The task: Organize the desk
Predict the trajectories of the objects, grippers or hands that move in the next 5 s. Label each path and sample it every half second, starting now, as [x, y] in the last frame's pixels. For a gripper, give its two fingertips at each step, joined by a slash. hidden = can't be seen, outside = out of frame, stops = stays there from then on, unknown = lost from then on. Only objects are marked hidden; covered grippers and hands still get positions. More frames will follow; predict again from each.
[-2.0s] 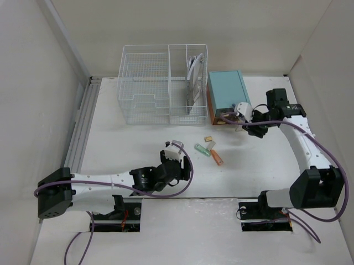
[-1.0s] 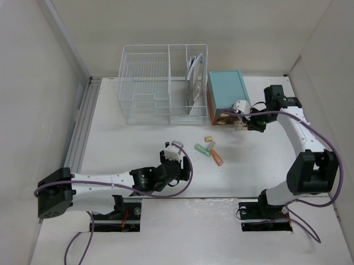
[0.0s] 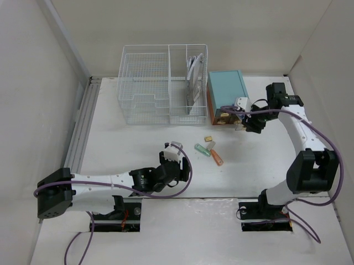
blue highlighter: [238, 113] [240, 116] hidden hidden hidden hidden hidden hidden hidden hidden [241, 123]
clear drawer with gold handle: [242, 121] [242, 121] [243, 127] [244, 130] [244, 130] stops
robot's right gripper: [246, 130]/[248, 121] [245, 126]/[246, 124] [248, 133]/[248, 132] [248, 135]/[248, 135] [248, 136]/[248, 136] [249, 138]/[249, 137] [249, 138]/[249, 138] [249, 141]/[249, 140] [249, 141]/[249, 140] [250, 140]/[250, 139] [248, 141]/[251, 131]

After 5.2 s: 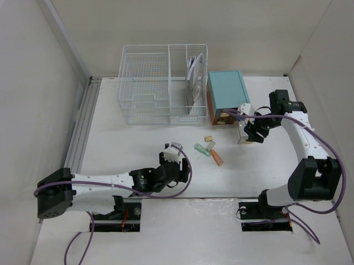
clear drawer with gold handle: [245, 132] [245, 132] [244, 130] [241, 116] [240, 109] stops
robot's left gripper: [176, 164]/[189, 168] [176, 164]/[189, 168] [178, 164]/[190, 169] [179, 163]/[196, 169] [191, 160]/[204, 165] [213, 143]/[215, 144] [217, 139]/[226, 138] [220, 133]/[227, 129] [217, 128]/[222, 122] [218, 125]/[221, 121] [219, 124]/[222, 121]
robot's right gripper: [248, 140]/[251, 130] [251, 134]/[251, 134] [250, 145]/[250, 145] [243, 129]/[243, 129] [240, 118]/[240, 118] [249, 116]/[261, 105] [253, 106]/[253, 106] [253, 110]/[253, 110] [254, 111]/[254, 111] [256, 113]/[256, 113] [256, 113]/[256, 113]

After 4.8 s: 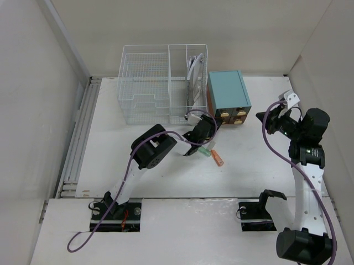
clear drawer with gold handle: [221, 120] [221, 120] [223, 126] [224, 130] [224, 130] [224, 130] [224, 130] hidden hidden [224, 130] [224, 130]
orange highlighter: [217, 157] [217, 157] [217, 157] [214, 159] [211, 163] stops
robot's left gripper: [219, 124]/[221, 121] [219, 125]/[222, 121] [222, 133]/[225, 130] [225, 146]/[227, 143] [223, 146]/[231, 141] [216, 149]/[218, 149] [176, 173]/[189, 172] [170, 181]/[183, 180] [170, 185]/[182, 183] [169, 187]/[181, 185] [171, 187]/[184, 186]
robot's right gripper: [257, 113]/[257, 113] [256, 114]/[256, 114] [256, 114]/[256, 114] [255, 114]/[255, 114] [255, 116]/[256, 115] [245, 136]/[249, 128] [222, 150]/[221, 142] [213, 149]/[209, 142] [212, 153]/[207, 148] [213, 153]/[208, 147] [209, 147]/[207, 146]

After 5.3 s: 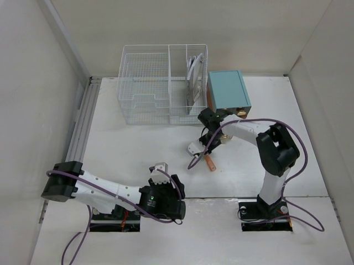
robot's left gripper: [170, 186]/[183, 185] [173, 165]/[187, 166] [196, 133]/[210, 137] [198, 130]/[210, 135] [202, 136]/[211, 142] [203, 133]/[212, 139] [205, 134]/[211, 138] [204, 134]/[210, 139] [205, 135]/[208, 137] [213, 118]/[216, 120] [220, 123]/[224, 127]
robot's right gripper: [209, 149]/[208, 147] [215, 133]/[215, 130] [225, 125]/[226, 123] [224, 130]/[227, 121] [232, 119]/[236, 112] [235, 117]/[239, 111] [237, 118]/[240, 112] [237, 120]/[241, 113] [239, 120]/[242, 114] [241, 119]/[244, 114] [246, 118]/[249, 113]

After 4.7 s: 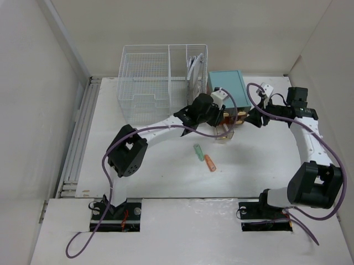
clear drawer with gold handle: [224, 130] [224, 130] [224, 130] [224, 130] [224, 128] [222, 123] [221, 120] stops
robot's left gripper: [220, 116]/[223, 119] [217, 120]/[228, 127] [228, 128]/[230, 129] [223, 149]/[229, 154] [217, 137]/[225, 140] [216, 128]/[224, 131] [212, 123]/[220, 125] [213, 122]/[221, 124] [213, 122]/[221, 123] [210, 119]/[218, 119] [210, 120]/[219, 120]
robot's right gripper: [244, 119]/[248, 113] [248, 118]/[252, 112] [245, 122]/[248, 121] [239, 125]/[244, 127] [238, 121]/[243, 125] [233, 121]/[238, 125] [232, 120]/[237, 125] [232, 120]/[237, 126] [234, 118]/[238, 123] stops

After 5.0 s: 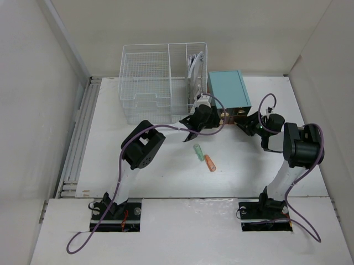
clear drawer with gold handle: [237, 119] [239, 126] [240, 131] stops
robot's left gripper: [210, 120]/[219, 120] [209, 123]/[218, 123] [213, 126]/[223, 126] [217, 131]/[219, 131] [188, 149]/[199, 149] [193, 151]/[202, 149] [196, 150]/[201, 150] [187, 149]/[193, 148] [163, 152]/[168, 150] [147, 153]/[152, 150] [146, 154]/[151, 152]
robot's right gripper: [236, 120]/[238, 123] [239, 135]/[241, 138] [235, 139]/[240, 144] [235, 140]/[235, 140] [233, 125]/[244, 109] [229, 120]/[230, 119] [237, 116]/[237, 116] [231, 137]/[237, 127] [212, 160]/[214, 152] [203, 158]/[208, 153] [205, 163]/[211, 158]

